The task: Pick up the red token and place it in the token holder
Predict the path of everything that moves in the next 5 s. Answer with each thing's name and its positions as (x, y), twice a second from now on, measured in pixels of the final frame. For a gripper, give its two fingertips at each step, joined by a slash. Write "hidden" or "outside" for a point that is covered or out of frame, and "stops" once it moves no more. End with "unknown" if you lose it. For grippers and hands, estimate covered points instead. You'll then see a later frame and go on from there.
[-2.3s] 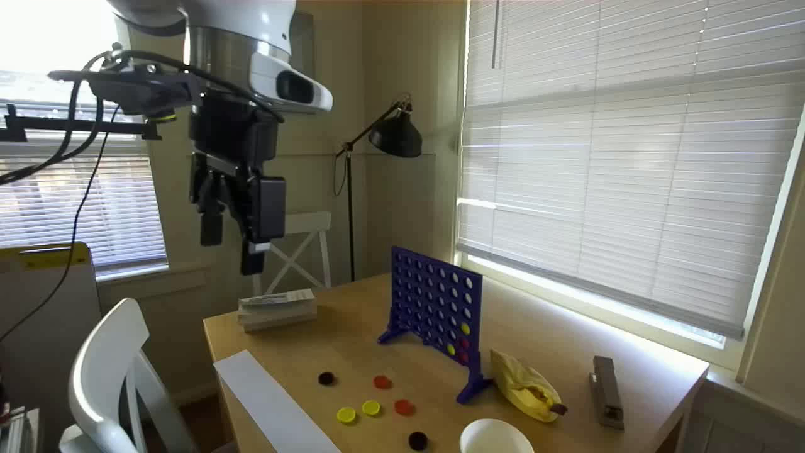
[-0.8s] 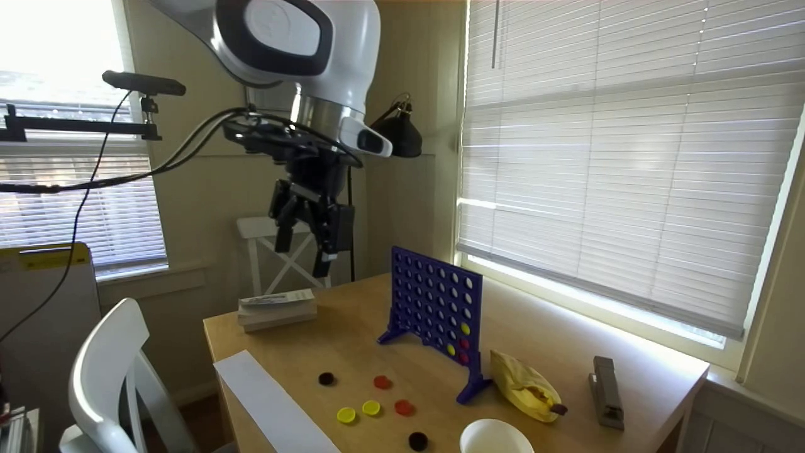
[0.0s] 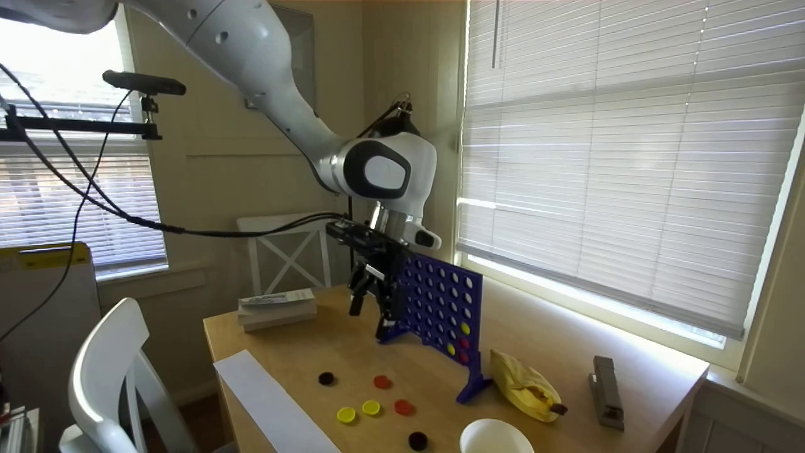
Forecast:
gripper: (380, 338)/(356, 317) (385, 338)/(360, 318) (379, 362)/(356, 341) (392, 380)/(370, 361) (392, 380)/(369, 360) (391, 387)/(368, 367) (397, 390)/(375, 372) (395, 386)/(380, 375) (396, 386)/(378, 373) (394, 386)/(377, 374) (388, 382)/(377, 374)

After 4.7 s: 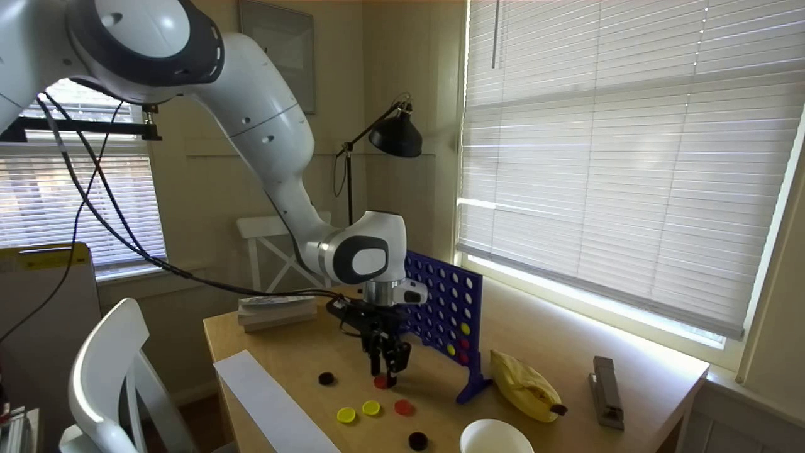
red token: (382, 381) (377, 379) (374, 352) (407, 299) (440, 247) (444, 220) (447, 179) (447, 192) (441, 226) (438, 231) (432, 235)
gripper: (392, 385)/(377, 374) (386, 383)/(377, 376) (382, 353)/(374, 347) (417, 290)/(408, 288) (450, 241)/(441, 242) (455, 210)/(445, 212) (454, 171)/(443, 173) (452, 191)/(441, 193) (447, 220)/(436, 221) (443, 226)/(433, 227) (438, 231)/(427, 233)

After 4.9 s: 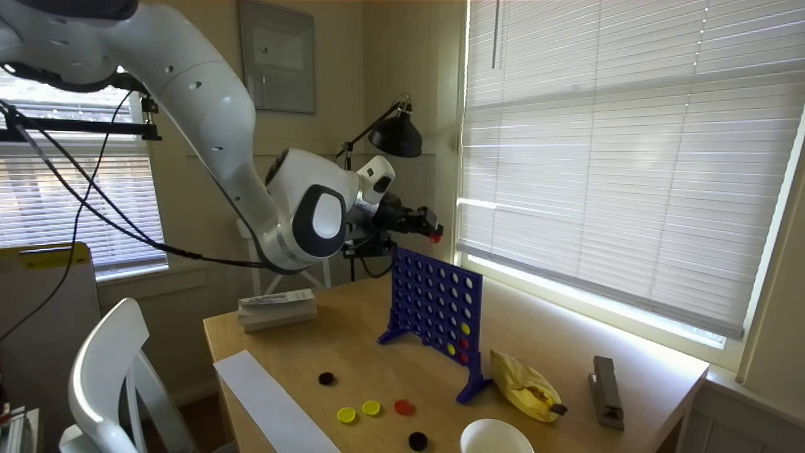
red token: (434, 237) (426, 232) (425, 236) (424, 241) (426, 244) (429, 247) (430, 250) (431, 253) (432, 255) (427, 314) (425, 334)
gripper: (440, 231)/(430, 232) (431, 225)/(421, 227) (429, 233)/(419, 234) (430, 236)/(420, 236) (431, 238)/(420, 238) (435, 242)/(425, 242) (437, 245)/(426, 245) (436, 247)/(426, 248) (437, 250)/(426, 250) (439, 253)/(423, 253) (447, 225)/(419, 227)

